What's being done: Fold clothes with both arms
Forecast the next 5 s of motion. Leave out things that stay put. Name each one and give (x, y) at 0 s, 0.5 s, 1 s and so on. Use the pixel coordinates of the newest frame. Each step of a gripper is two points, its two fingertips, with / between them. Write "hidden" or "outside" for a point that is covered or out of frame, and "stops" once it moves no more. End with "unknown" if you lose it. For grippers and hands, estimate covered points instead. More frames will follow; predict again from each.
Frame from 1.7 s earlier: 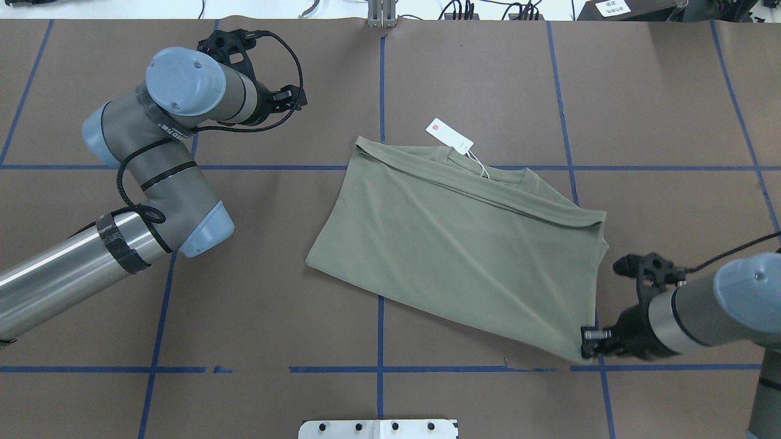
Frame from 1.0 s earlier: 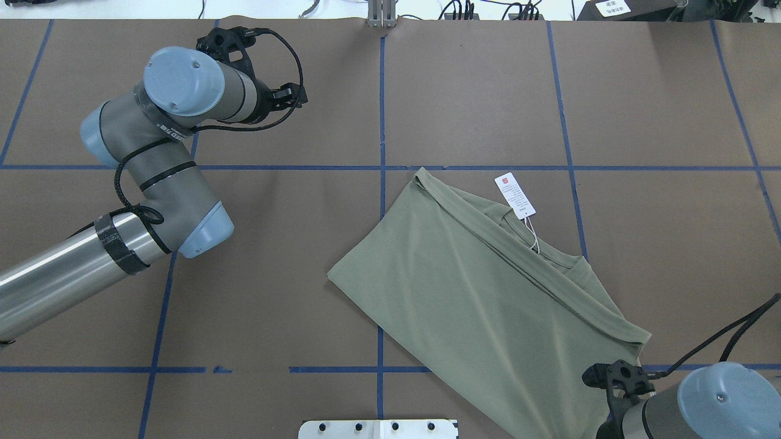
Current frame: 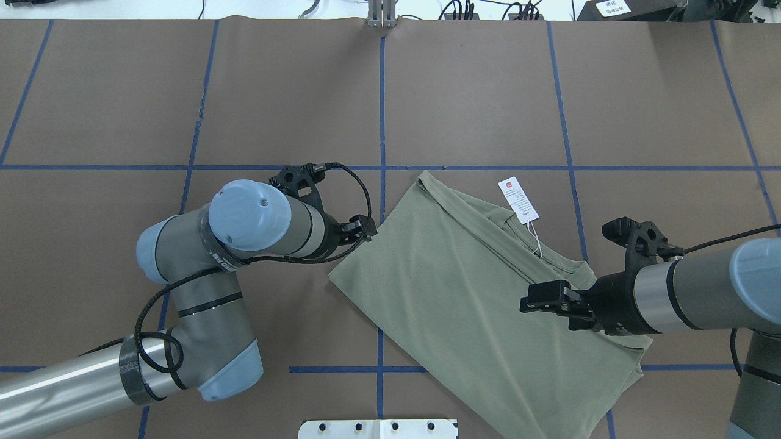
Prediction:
olive green shirt with tag: (493, 307) (493, 307) (493, 307) (493, 307) (489, 305) (464, 287) (421, 255) (403, 232) (388, 209) (382, 201) (382, 201)
robot's left gripper: (324, 252)/(367, 237) (328, 277)/(367, 262) (330, 274)/(363, 261) (340, 269)/(353, 265) (342, 258)/(343, 257) (307, 196)/(308, 196) (290, 141)/(292, 140) (303, 89)/(305, 89) (323, 73)/(326, 73) (307, 61)/(336, 58) (277, 79)/(319, 77)
robot's right gripper: (523, 305)/(568, 322) (526, 291)/(570, 309) (526, 291)/(570, 308) (527, 289)/(571, 307) (528, 288)/(572, 306) (528, 286)/(572, 304) (526, 285)/(570, 303) (522, 285)/(566, 303) (517, 283)/(560, 301) (517, 277)/(561, 294) (485, 262)/(533, 272)

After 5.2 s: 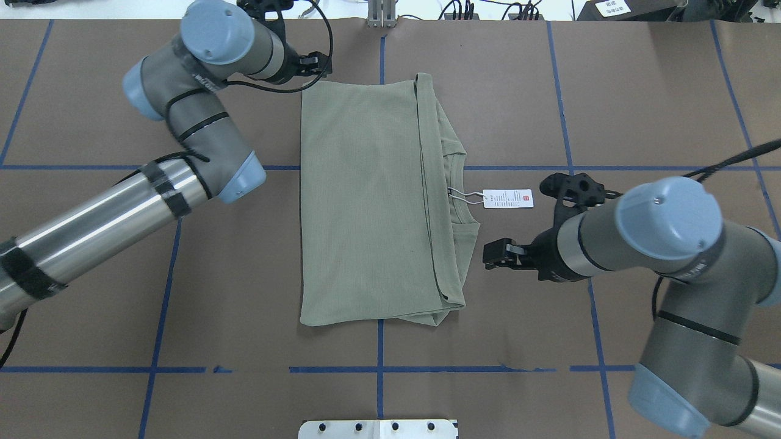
robot's left gripper: (264, 93)/(307, 91) (257, 128)/(305, 128) (255, 138)/(302, 138) (257, 142)/(304, 142) (260, 143)/(307, 143) (266, 150)/(314, 150) stops
robot's right gripper: (468, 257)/(516, 263) (435, 269)/(483, 267) (426, 283)/(472, 277) (438, 294)/(484, 285) (450, 293)/(496, 284) (484, 291)/(529, 280) (481, 276)/(528, 264) (448, 264)/(494, 252) (438, 262)/(482, 249) (435, 260)/(478, 247) (442, 256)/(484, 243)

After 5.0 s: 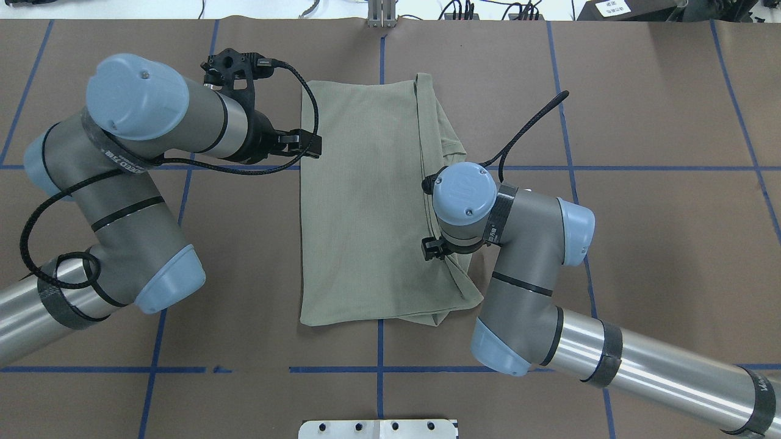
robot's left gripper: (269, 151)/(316, 152) (269, 151)/(316, 152) (268, 152)/(315, 152) (268, 152)/(315, 152) (268, 152)/(315, 153) (270, 151)/(318, 151) (271, 151)/(319, 151) (271, 151)/(318, 151) (269, 151)/(317, 151) (270, 139)/(319, 139) (269, 136)/(318, 136)
robot's right gripper: (442, 256)/(485, 243) (449, 255)/(491, 242) (449, 256)/(491, 243) (448, 257)/(491, 244) (447, 260)/(489, 247) (456, 255)/(498, 242) (491, 240)/(534, 227) (484, 222)/(528, 209) (451, 193)/(493, 180) (437, 178)/(476, 164) (434, 175)/(473, 161)

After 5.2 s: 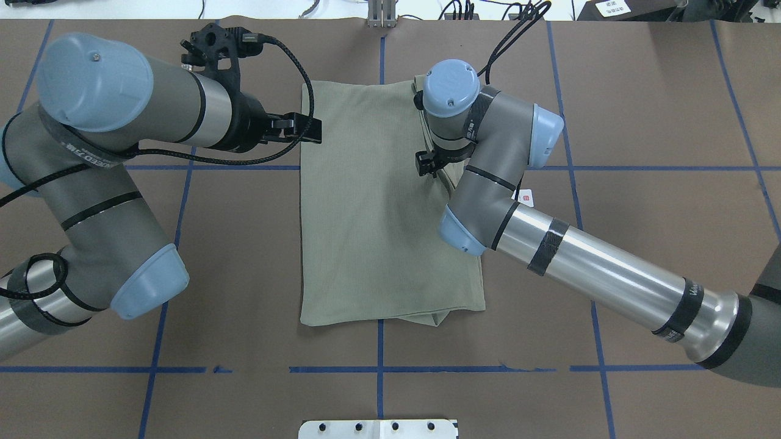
robot's left gripper: (269, 136)/(318, 136) (270, 135)/(319, 135) (270, 136)/(320, 135) (271, 136)/(320, 136) (269, 136)/(318, 136) (264, 180)/(311, 172) (271, 263)/(311, 243) (293, 309)/(331, 284) (295, 317)/(333, 293) (295, 317)/(330, 296) (301, 316)/(327, 300)
robot's right gripper: (435, 175)/(474, 161) (438, 172)/(477, 158) (448, 167)/(487, 152) (475, 156)/(513, 139) (457, 140)/(496, 124) (454, 157)/(497, 144) (459, 197)/(508, 189) (456, 209)/(507, 203) (459, 212)/(509, 206) stops

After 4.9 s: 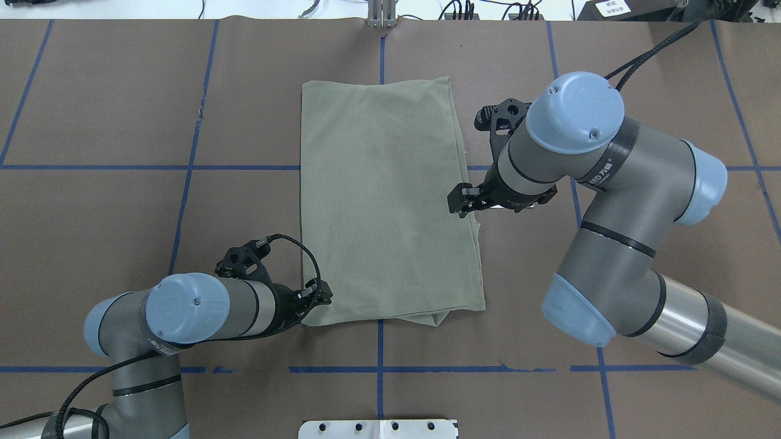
robot's left gripper: (300, 316)/(327, 299) (309, 315)/(324, 306) (319, 313)/(320, 312) (323, 318)/(325, 317) (324, 321)/(326, 320) (329, 321)/(331, 320) (331, 321)/(333, 320) (332, 321)/(334, 319) (332, 321)/(334, 319) (332, 321)/(334, 319) (333, 327)/(335, 326)
robot's right gripper: (463, 213)/(512, 207) (464, 214)/(514, 208) (466, 216)/(515, 211) (448, 252)/(499, 256) (452, 296)/(501, 310) (457, 312)/(503, 327) (442, 312)/(487, 327) (441, 311)/(485, 327) (450, 315)/(471, 323) (456, 314)/(457, 314) (446, 316)/(448, 317)

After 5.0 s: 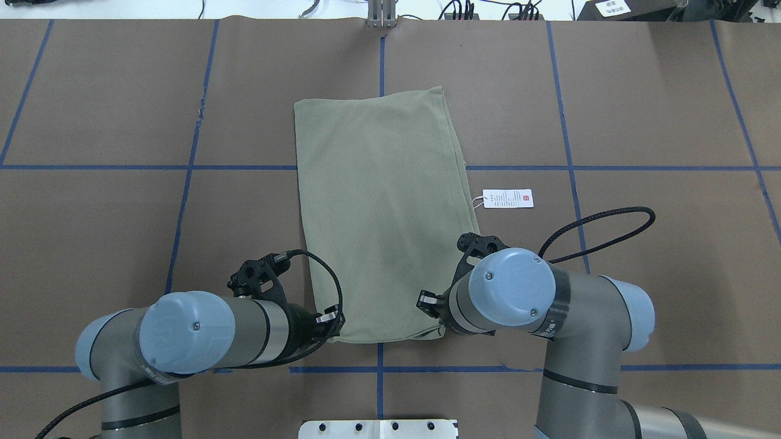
olive green shirt with tag: (387, 218) (382, 258) (380, 256) (379, 234) (381, 220) (378, 212) (378, 207) stops
robot's left gripper: (333, 329)/(335, 328) (331, 375)/(334, 374) (312, 371)/(314, 370) (313, 292)/(316, 291) (307, 219)/(309, 218) (313, 187)/(315, 186) (302, 152)/(315, 145) (272, 135)/(309, 116) (227, 126)/(268, 112) (136, 102)/(180, 100) outside/(44, 96)
robot's right gripper: (445, 318)/(447, 319) (444, 354)/(445, 354) (443, 345)/(444, 346) (438, 266)/(439, 267) (428, 196)/(429, 197) (415, 159)/(416, 159) (407, 148)/(411, 152) (393, 131)/(426, 153) (378, 146)/(417, 167) (420, 143)/(466, 149) (571, 118)/(620, 113)

